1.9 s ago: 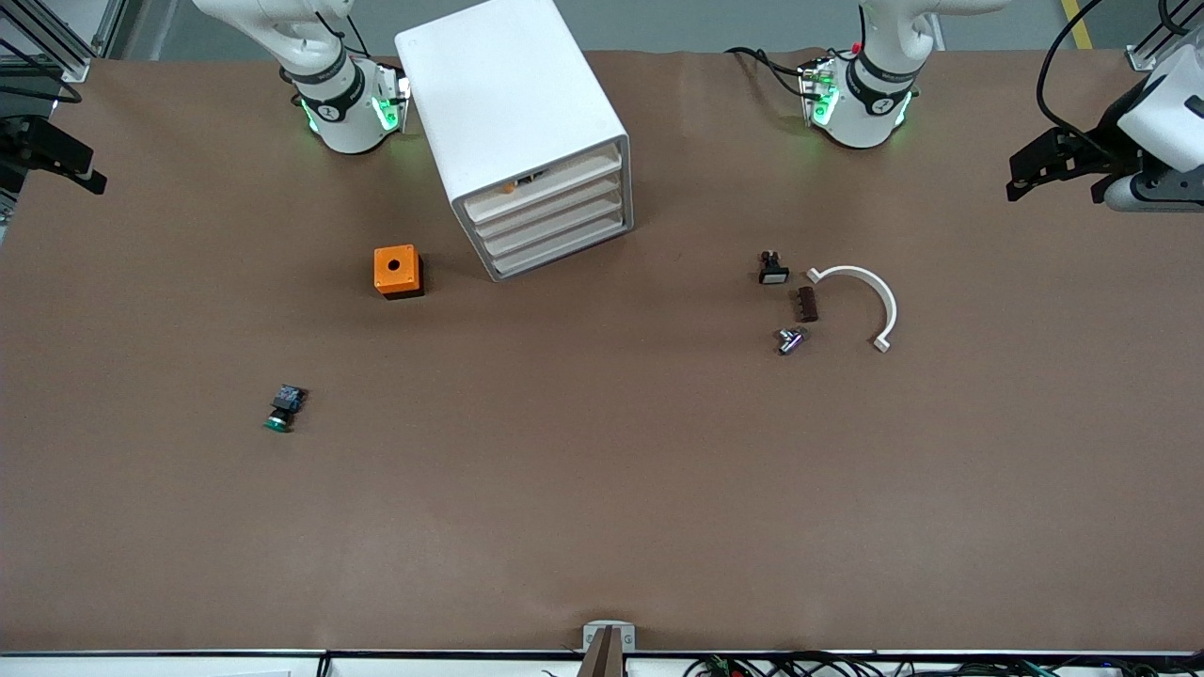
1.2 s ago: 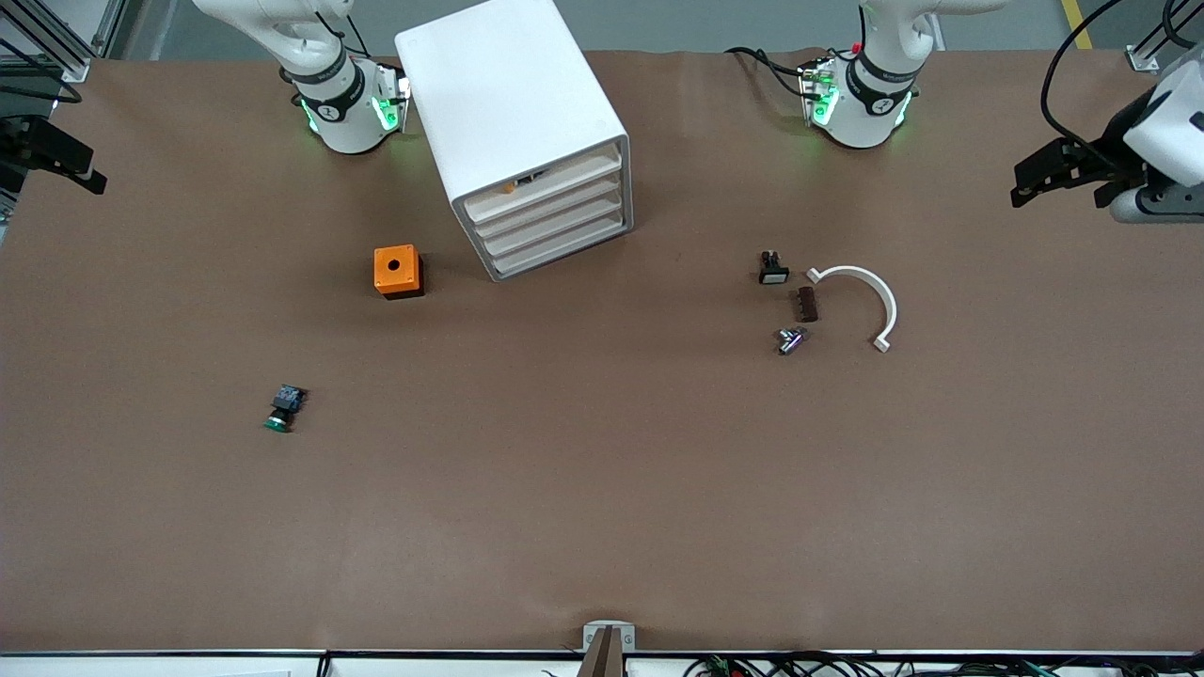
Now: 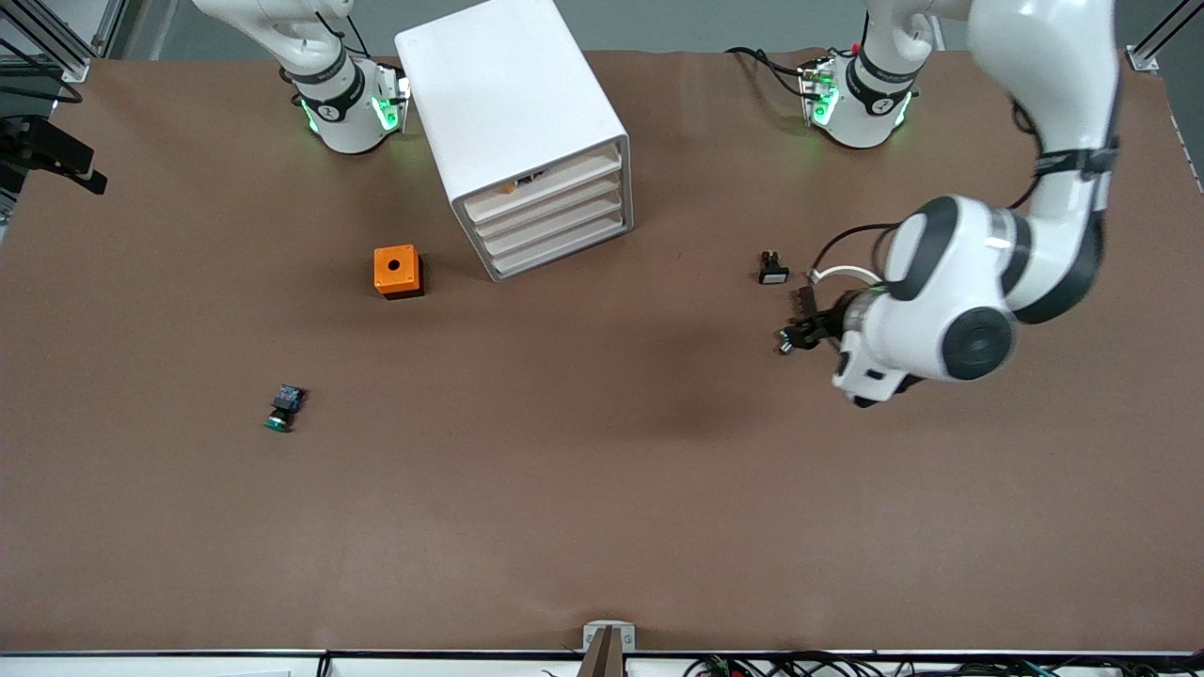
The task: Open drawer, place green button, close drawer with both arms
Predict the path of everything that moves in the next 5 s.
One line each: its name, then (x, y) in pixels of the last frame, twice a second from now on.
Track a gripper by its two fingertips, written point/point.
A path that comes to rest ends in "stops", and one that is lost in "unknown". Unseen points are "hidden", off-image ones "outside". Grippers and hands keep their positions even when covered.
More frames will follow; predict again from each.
white cabinet drawer: (536, 190) (536, 190) (536, 190) (536, 190) (536, 190) (536, 190) (536, 190) (536, 190) (536, 190) (540, 197) (552, 221)
robot's left gripper: (795, 323)/(847, 297) (695, 339)/(721, 291) (651, 334)/(653, 286) (612, 296)/(608, 256) (598, 277)/(595, 243) (583, 241)/(582, 215) (580, 222)/(579, 201) (578, 203)/(577, 192) (578, 199)/(578, 193) (585, 214)/(584, 208) (598, 241)/(597, 235)
robot's right gripper: (25, 187)/(102, 187) (18, 186)/(96, 187) (36, 233)/(111, 237) (56, 283)/(129, 287) (114, 330)/(174, 338) (186, 366)/(236, 379) (243, 396)/(286, 415) (256, 394)/(296, 413) (265, 391)/(306, 410) (269, 387)/(311, 404) (277, 389)/(312, 403)

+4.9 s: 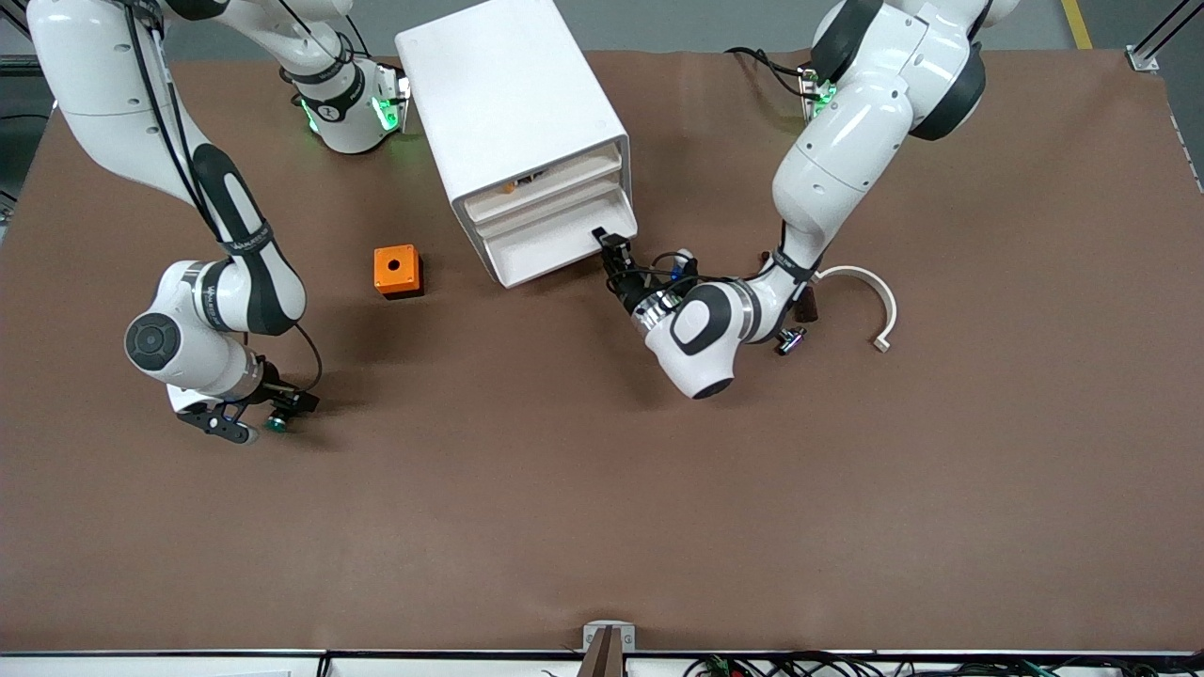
green push button: (284, 408) (288, 410) (335, 399) (443, 363) (496, 327) (534, 291) (566, 261) (566, 261) (563, 273) stops
white cabinet drawer: (549, 216) (559, 237) (566, 251) stops
robot's left gripper: (595, 235)/(594, 228) (605, 259)/(605, 252) (615, 276)/(615, 268) (619, 298)/(622, 267) (641, 319)/(663, 275) (650, 349)/(685, 310) (636, 381)/(678, 350) (607, 383)/(653, 358) (606, 385)/(652, 361) (599, 378)/(645, 355) (577, 350)/(624, 331)
robot's right gripper: (272, 388)/(311, 404) (290, 391)/(308, 399) (342, 378)/(359, 391) (465, 342)/(481, 357) (531, 294)/(547, 310) (572, 251)/(588, 266) (566, 248)/(582, 263) (567, 247)/(582, 262) (564, 236)/(592, 265) (533, 225)/(575, 261) (371, 259)/(430, 287)

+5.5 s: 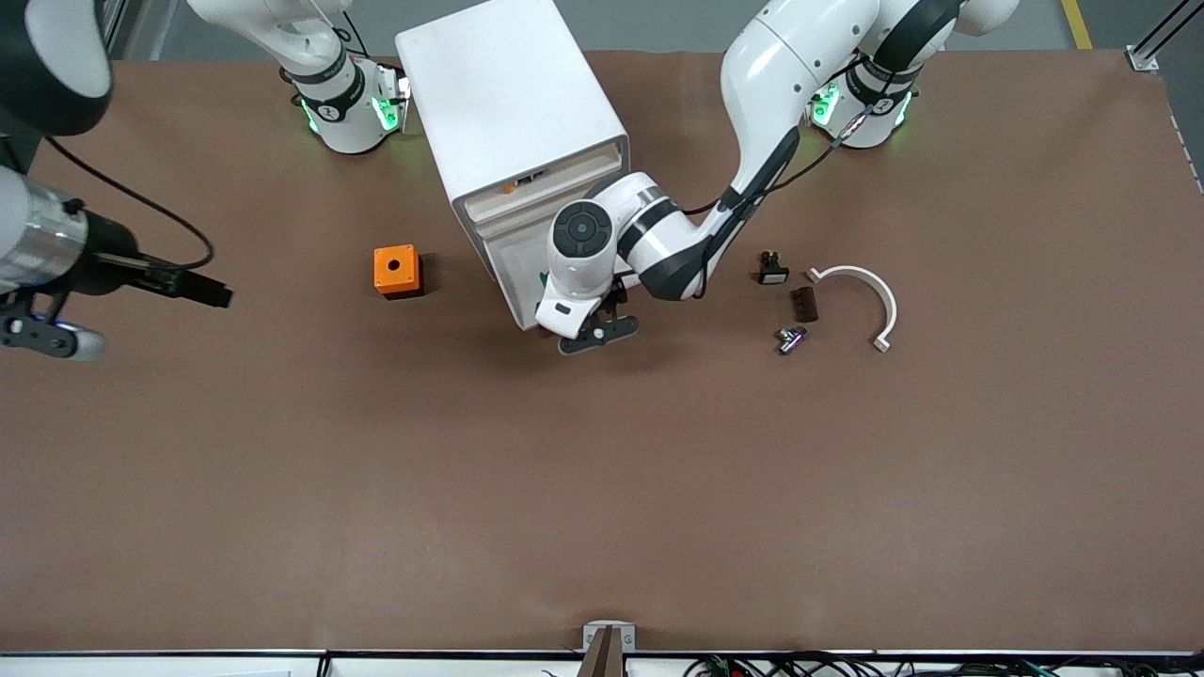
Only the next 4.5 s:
white cabinet drawer: (566, 252) (554, 227) (542, 202) (537, 192) stops
robot's left gripper: (556, 323)/(603, 308) (536, 292)/(581, 276) (528, 270)/(571, 250) (525, 260)/(566, 239) (534, 292)/(574, 267) (642, 352)/(685, 317) (796, 294)/(858, 273) (926, 214)/(997, 208) (982, 248)/(1054, 245) (1048, 211)/(1129, 207)
robot's right gripper: (158, 278)/(223, 297) (68, 285)/(139, 298) (64, 289)/(136, 298) (54, 300)/(125, 307) (28, 283)/(102, 291) (9, 258)/(89, 263) (14, 228)/(92, 233) (32, 197)/(106, 202) stops

